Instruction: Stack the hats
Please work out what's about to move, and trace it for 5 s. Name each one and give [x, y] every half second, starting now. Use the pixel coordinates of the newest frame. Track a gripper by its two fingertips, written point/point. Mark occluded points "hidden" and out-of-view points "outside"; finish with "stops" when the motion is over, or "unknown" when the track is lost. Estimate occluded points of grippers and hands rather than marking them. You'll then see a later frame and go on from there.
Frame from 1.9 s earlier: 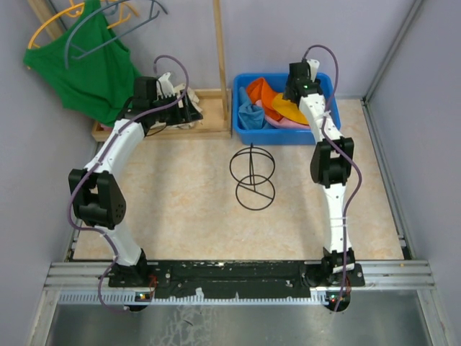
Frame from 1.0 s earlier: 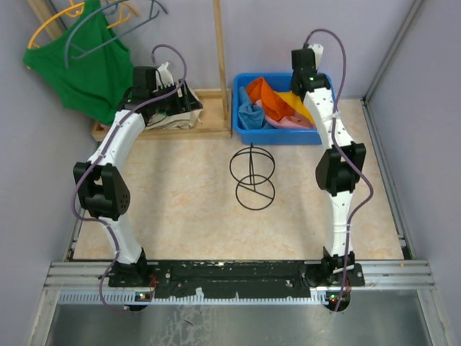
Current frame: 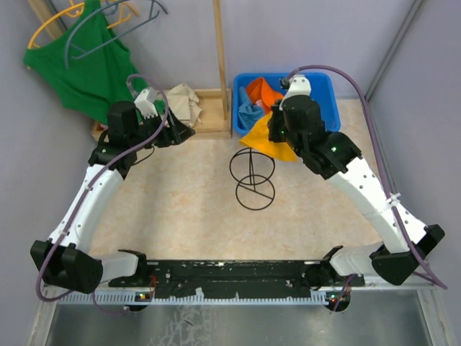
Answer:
yellow bucket hat: [274, 137] [268, 123] [260, 123] [256, 153] [251, 172] [249, 176] [249, 176] [249, 176] stops
robot's left gripper: [181, 134]/[194, 131] [180, 136]/[194, 133] [181, 137]/[195, 134] [184, 140]/[197, 137] [187, 146]/[200, 143] [198, 171]/[207, 164] [214, 167]/[220, 159] [227, 165]/[228, 162] [226, 168]/[226, 168] [224, 176]/[224, 176] [220, 178]/[222, 174]
robot's right gripper: [271, 122]/[271, 122] [269, 106]/[269, 106] [259, 106]/[259, 106] [254, 147]/[255, 147] [250, 175]/[251, 175] [246, 176]/[248, 176] [245, 177]/[247, 176] [244, 176]/[245, 176] [240, 177]/[256, 171] [272, 148]/[292, 147] [267, 140]/[286, 141]

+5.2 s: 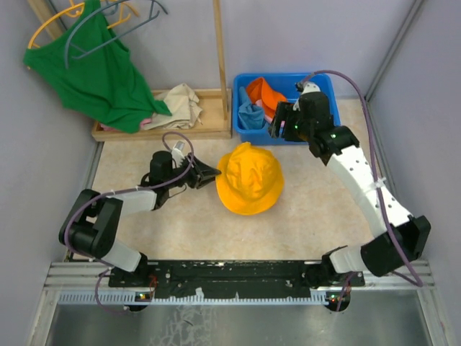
orange bucket hat: [269, 99] [269, 99] [269, 99] [269, 99] [269, 98] [275, 95] [284, 92] [285, 92] [277, 108] stops
robot's left gripper: [217, 177]/[220, 172] [207, 161]/[211, 155] [198, 149]/[204, 144] [186, 149]/[192, 144] [182, 151]/[188, 146] [182, 150]/[188, 145] [184, 127]/[188, 122] [218, 115]/[219, 109] [218, 119]/[220, 113] [220, 123]/[222, 116] [220, 123]/[223, 117]
robot's right gripper: [270, 128]/[288, 131] [279, 100]/[296, 108] [277, 93]/[291, 104] [275, 94]/[289, 106] [275, 97]/[285, 106] [280, 106]/[280, 106] [294, 54]/[294, 54] [289, 74]/[289, 74] [287, 84]/[288, 84] [266, 89]/[284, 87] [290, 68]/[308, 75]

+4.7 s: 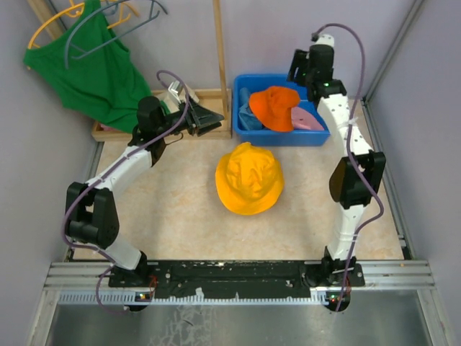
orange bucket hat: [274, 107] [275, 108] [276, 109] [278, 107] [296, 97] [282, 85] [264, 89] [263, 84] [259, 93] [261, 100] [271, 109]
robot's left gripper: [220, 123]/[223, 117] [220, 123]/[223, 117] [220, 125]/[222, 119] [219, 127]/[221, 120] [218, 123]/[221, 116] [228, 120]/[227, 109] [233, 104]/[228, 92] [236, 105]/[232, 94] [241, 100]/[237, 88] [244, 99]/[242, 95] [244, 103]/[244, 103]
robot's right gripper: [289, 73]/[306, 77] [282, 86]/[298, 94] [285, 99]/[299, 107] [291, 96]/[291, 96] [296, 72]/[296, 72] [294, 40]/[294, 40] [265, 54]/[265, 55] [267, 49]/[267, 49] [261, 55]/[262, 55] [261, 64]/[262, 64] [289, 81]/[289, 81]

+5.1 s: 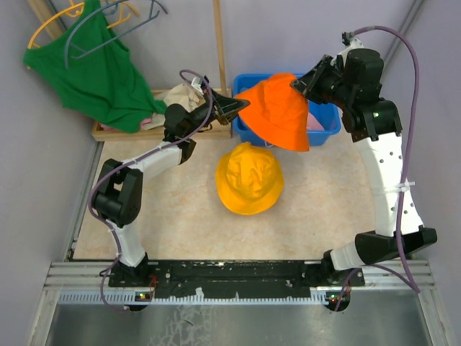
orange bucket hat: [275, 112] [280, 135] [262, 151] [247, 163] [244, 167] [246, 169] [245, 169] [245, 169] [245, 169] [246, 175] [247, 176]
robot's left gripper: [250, 103]/[250, 103] [253, 129]/[253, 129] [235, 141]/[235, 141] [219, 164]/[219, 164] [216, 175]/[216, 175] [218, 179]/[218, 179] [217, 176]/[217, 175] [217, 176]/[217, 176] [217, 176]/[217, 176] [219, 180]/[219, 179] [217, 181]/[217, 181]
robot's right gripper: [294, 83]/[294, 83] [297, 108]/[297, 108] [273, 125]/[273, 125] [258, 141]/[258, 141] [251, 145]/[264, 145] [289, 142]/[303, 149] [281, 164]/[288, 175] [278, 164]/[282, 175] [278, 166]/[278, 167] [277, 176]/[277, 177] [278, 179]/[278, 179]

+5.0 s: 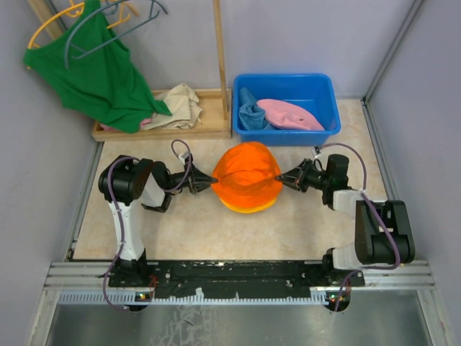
robot's left gripper: [217, 181]/[217, 181] [214, 189]/[214, 187] [207, 183]/[207, 179] [208, 158]/[206, 152] [219, 154]/[218, 148] [220, 155]/[219, 150] [220, 166]/[219, 160] [217, 178]/[216, 172] [219, 178]/[218, 174] [221, 184]/[221, 184] [227, 200]/[227, 199]
robot's right gripper: [278, 179]/[278, 179] [280, 175]/[282, 177] [282, 172]/[291, 181] [281, 188]/[285, 201] [272, 189]/[275, 200] [275, 190]/[276, 195] [282, 187]/[283, 188] [287, 175]/[290, 184] [265, 196]/[269, 206] [259, 199]/[263, 209] [264, 200]/[267, 210]

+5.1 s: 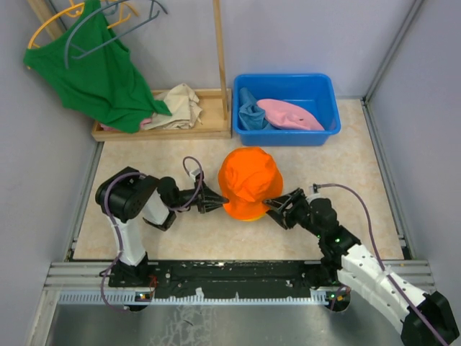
robot's left gripper: [229, 202]/[229, 202] [231, 209]/[231, 209] [233, 209]/[233, 209] [233, 210]/[234, 208] [228, 204]/[227, 199] [215, 193]/[214, 185] [213, 165]/[210, 155] [219, 170]/[217, 160] [225, 174]/[225, 171] [225, 178]/[225, 177] [223, 180]/[222, 172]
robot's right gripper: [264, 200]/[267, 209] [272, 197]/[273, 202] [277, 201]/[277, 201] [279, 202]/[279, 203] [289, 173]/[297, 181] [286, 135]/[299, 144] [270, 88]/[285, 98] [266, 86]/[279, 96] [266, 90]/[278, 100] [256, 75]/[272, 81] [255, 103]/[271, 108]

